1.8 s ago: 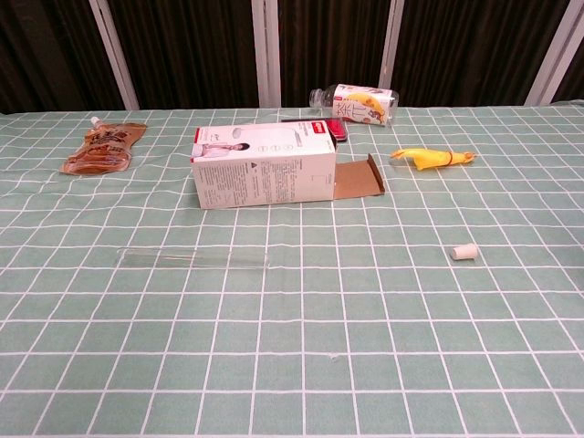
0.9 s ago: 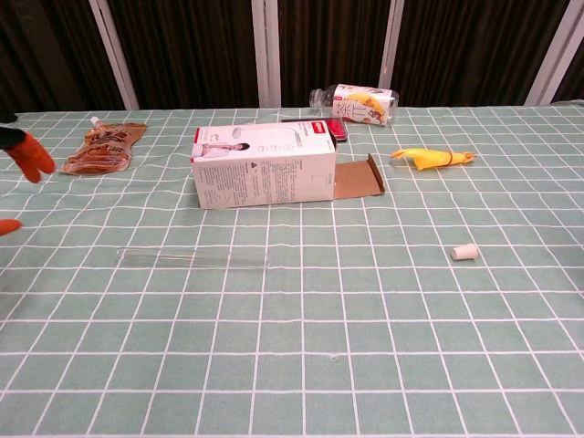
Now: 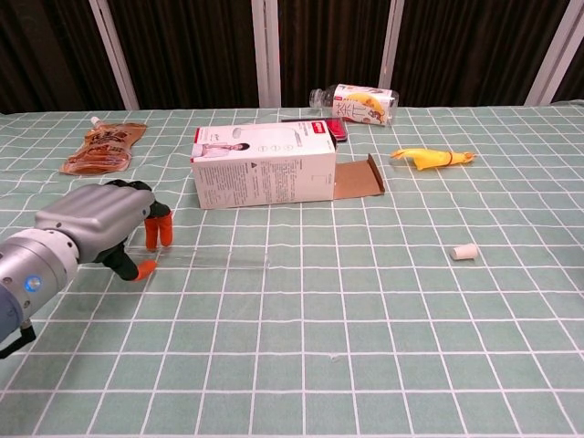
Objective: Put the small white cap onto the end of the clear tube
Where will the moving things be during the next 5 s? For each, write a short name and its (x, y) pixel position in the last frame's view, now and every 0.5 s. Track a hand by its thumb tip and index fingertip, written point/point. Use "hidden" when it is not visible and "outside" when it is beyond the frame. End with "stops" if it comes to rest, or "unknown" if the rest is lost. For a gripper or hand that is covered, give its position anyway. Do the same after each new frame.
clear tube: (193, 258) (193, 258) (202, 256) (204, 210) (184, 129) (170, 105) (167, 102) (164, 102) (158, 103) (153, 103) (152, 106)
left robot hand: (154, 264)/(151, 248) (172, 266)/(166, 251) (181, 257)/(174, 249) (180, 216)/(175, 210) (156, 141)/(155, 135) (143, 117)/(142, 111) (139, 114)/(138, 109) (136, 114)/(135, 110) (131, 114)/(130, 110) (126, 114)/(125, 110) (125, 118)/(124, 114)
right robot hand: outside outside outside outside (553, 237)/(523, 183) (497, 256)/(470, 213) (480, 259)/(461, 230) (481, 262)/(466, 236) (480, 264)/(466, 240) (474, 261)/(465, 243) (472, 260)/(466, 244)

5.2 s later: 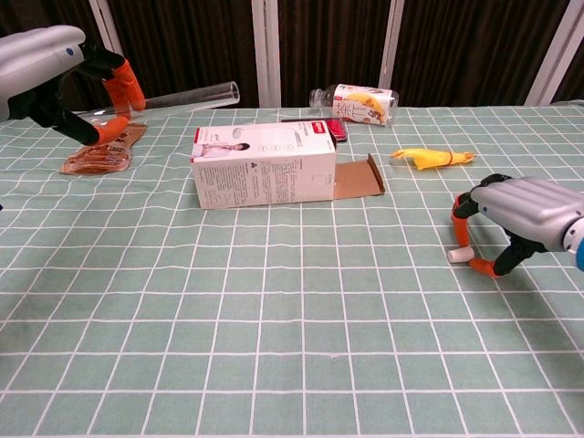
clear tube: (151, 108) (166, 120) (208, 145) (248, 162) (249, 165) (241, 165) (250, 169) (257, 174) (262, 177) stops
small white cap: (461, 255) (463, 220) (454, 150) (418, 110) (400, 114) (386, 100) (373, 110) (365, 119) (360, 127) (356, 134) (353, 139)
left robot hand: (125, 120)/(124, 116) (140, 133)/(138, 128) (182, 159)/(178, 154) (223, 179)/(218, 175) (228, 182)/(222, 179) (223, 181)/(214, 179) (233, 184)/(222, 180) (239, 188)/(229, 184) (246, 192)/(235, 188) stops
right robot hand: (471, 261)/(464, 245) (474, 228)/(467, 211) (464, 159)/(458, 140) (429, 120)/(421, 99) (412, 123)/(403, 102) (398, 109)/(391, 88) (385, 119)/(376, 98) (378, 127)/(368, 107) (373, 135)/(364, 115) (369, 141)/(359, 121) (366, 144)/(355, 126)

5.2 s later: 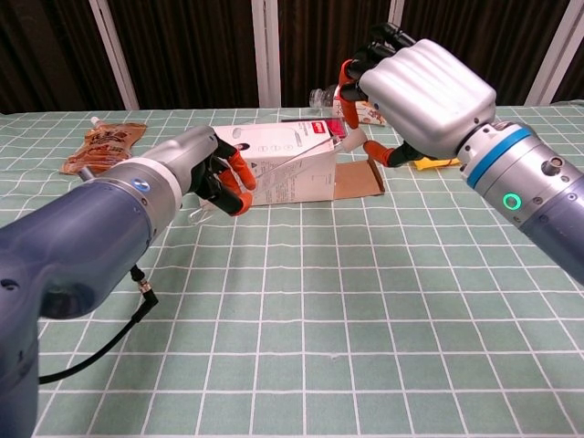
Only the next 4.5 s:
clear tube: (265, 181) (268, 182) (271, 182) (274, 183) (276, 182) (276, 182) (269, 202) (249, 257) (239, 274) (236, 276)
small white cap: (353, 140) (354, 137) (355, 136) (354, 138) (353, 140) (354, 144) (348, 182) (325, 259) (318, 273) (318, 276)
left robot hand: (249, 195)/(237, 192) (252, 196)/(241, 193) (255, 197)/(245, 193) (260, 198)/(249, 193) (262, 197)/(250, 193) (262, 196)/(251, 192) (248, 213)/(239, 209) (224, 257)/(216, 252) (211, 268)/(207, 239) (120, 234)/(131, 150)
right robot hand: (366, 145)/(354, 127) (366, 144)/(356, 125) (367, 142)/(356, 124) (366, 144)/(357, 126) (365, 145)/(354, 128) (371, 145)/(350, 112) (394, 135)/(348, 48) (418, 110)/(379, 20) (437, 107)/(403, 12) outside

